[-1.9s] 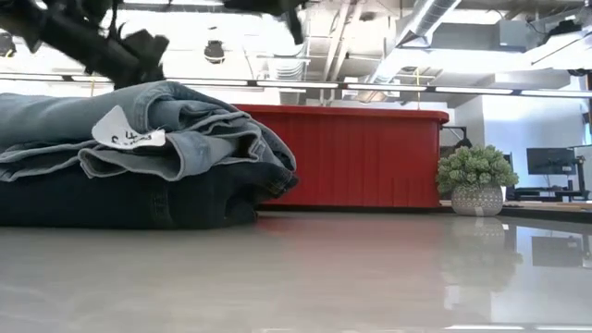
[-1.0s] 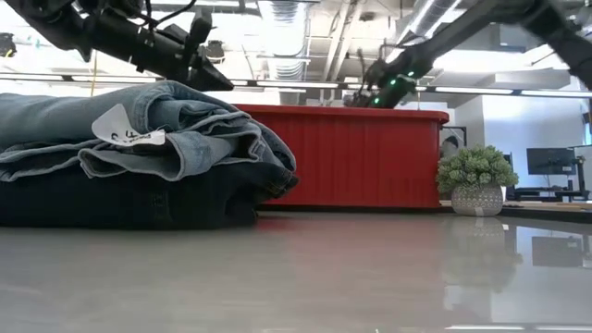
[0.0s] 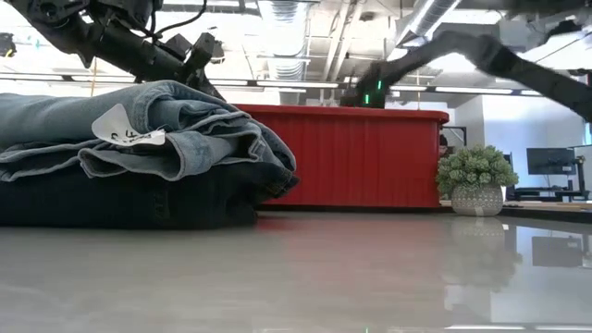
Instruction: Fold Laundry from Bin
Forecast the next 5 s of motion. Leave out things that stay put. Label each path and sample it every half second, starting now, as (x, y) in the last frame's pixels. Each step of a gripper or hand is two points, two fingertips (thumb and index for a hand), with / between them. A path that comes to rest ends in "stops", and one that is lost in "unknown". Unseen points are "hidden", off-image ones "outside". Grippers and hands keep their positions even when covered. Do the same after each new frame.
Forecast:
blue striped button-up shirt: hidden (355, 63) (452, 51) (491, 70) (493, 109) (495, 148) (495, 152) stops
robot's left gripper: (228, 103)/(228, 103) (227, 115)/(227, 115) (255, 84)/(255, 84) (320, 14)/(321, 8) (331, 40)/(342, 18) (334, 44)/(342, 24) (440, 45)/(446, 17) (499, 113)/(517, 86) (476, 109)/(494, 84) (434, 110)/(446, 91) (417, 99)/(426, 83)
robot's right gripper: (365, 167)/(366, 167) outside outside outside outside/(531, 19) outside/(508, 10) outside/(475, 8) outside/(466, 27) outside/(477, 23) (532, 6)/(483, 44) (560, 61)/(558, 62)

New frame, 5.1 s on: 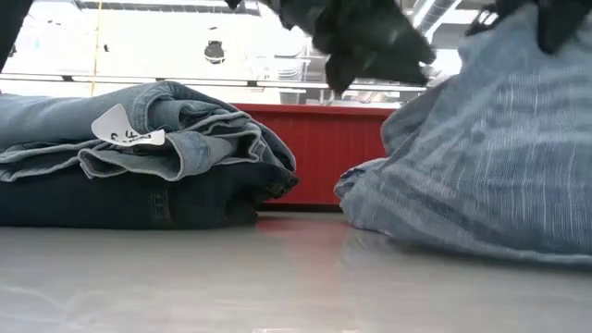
blue striped button-up shirt: (500, 148) (491, 140) (483, 133) (477, 126) (473, 129) (462, 171) (462, 174) (462, 174) (458, 155) (431, 91) (391, 85)
robot's left gripper: (425, 77)/(433, 60) (458, 0)/outside (449, 31)/(454, 7) (445, 57)/(445, 57) (408, 99)/(408, 99) (381, 141)/(381, 141) (373, 137)/(373, 137) (371, 139)/(371, 139) (369, 120)/(369, 120) outside outside
robot's right gripper: (553, 40)/(550, 42) outside outside/(490, 4) outside outside outside (424, 53)/(420, 66) (413, 102)/(409, 113) (433, 71)/(432, 71) outside outside

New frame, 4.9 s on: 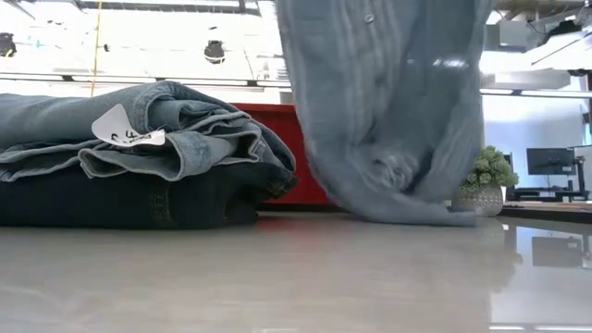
blue striped button-up shirt: (388, 83) (403, 92) (418, 100) (444, 83) (387, 83) (396, 99) (361, 109) (324, 139) (310, 153) stops
robot's left gripper: outside outside outside outside outside outside outside outside outside (371, 19)/outside (383, 31)/outside
robot's right gripper: outside outside outside outside outside outside outside outside outside outside (410, 4)/(408, 7)

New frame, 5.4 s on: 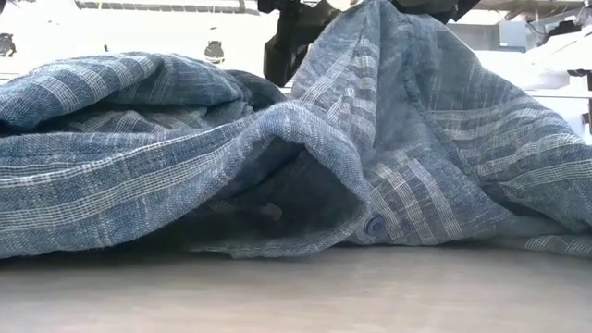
blue striped button-up shirt: (310, 150) (306, 139) (302, 129) (258, 142) (206, 165) (237, 143) (314, 101) (324, 79) (212, 82) (166, 83) (166, 83)
robot's left gripper: (389, 26)/outside outside outside outside outside outside outside outside outside outside outside
robot's right gripper: outside (459, 36)/(446, 57) (518, 119)/(496, 129) (590, 166)/(555, 174) outside outside outside outside outside (283, 43)/(287, 68) (254, 120)/(270, 126)

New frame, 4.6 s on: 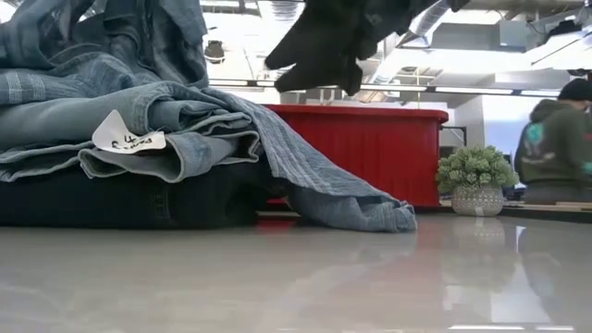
blue striped button-up shirt: (166, 83) (166, 83) (170, 83) (238, 78) (302, 66) (284, 56) (233, 49) (260, 57) (302, 73) (293, 75) (316, 81)
person's hand: outside (538, 200)/(534, 203) (540, 200)/(535, 203) (539, 201)/(533, 203) (538, 201)/(531, 202) (534, 200)/(527, 201) (528, 199)/(521, 200) (525, 199)/(518, 200) (523, 192)/(517, 193) outside outside
robot's right gripper: (271, 57)/(279, 81) (244, 126)/(262, 131) (272, 157)/(285, 157) (372, 18)/(372, 18) outside outside outside outside outside outside outside

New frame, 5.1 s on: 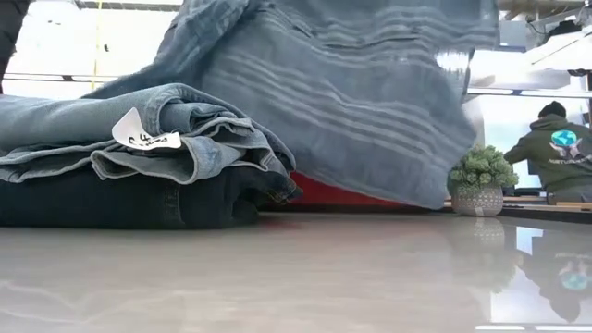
blue striped button-up shirt: (324, 83) (347, 79) (338, 79) (314, 93) (298, 109) (264, 146) (250, 160) (243, 166) (232, 176) (227, 178) (227, 178)
robot's right gripper: outside outside outside outside outside (504, 39)/(504, 40) (559, 127)/(559, 127) (543, 141)/(543, 145) (496, 96)/(496, 109) (555, 21)/(514, 49) outside/(555, 102)

